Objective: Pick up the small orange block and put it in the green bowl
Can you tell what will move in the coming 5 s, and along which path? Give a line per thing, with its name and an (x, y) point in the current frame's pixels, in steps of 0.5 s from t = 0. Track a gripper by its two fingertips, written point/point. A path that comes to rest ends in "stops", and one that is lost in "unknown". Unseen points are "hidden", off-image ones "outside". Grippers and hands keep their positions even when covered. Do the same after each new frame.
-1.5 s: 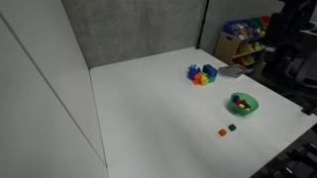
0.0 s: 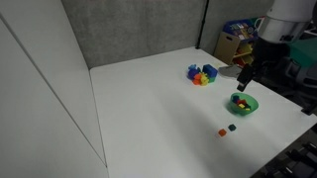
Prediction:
small orange block: (222, 133) (222, 133) (222, 133) (222, 133) (222, 133) (222, 133) (222, 133) (222, 132) (225, 122) (234, 107) (242, 104)
gripper: (256, 82)/(241, 90) (248, 102)/(235, 111) (245, 110)/(232, 118) (242, 116)/(230, 123) (234, 120)/(222, 127) (229, 125)/(217, 132) (228, 130)/(217, 136) (224, 132)/(219, 135) (226, 124)/(222, 126) (237, 106)/(233, 107) (249, 97)/(244, 97)

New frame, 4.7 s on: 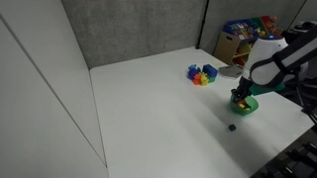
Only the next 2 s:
small orange block: (237, 101) (244, 105) stops
gripper: (241, 101)/(237, 102) (253, 95)/(246, 96) (262, 87)/(246, 88) (272, 77)/(256, 80) (276, 70)/(262, 75)

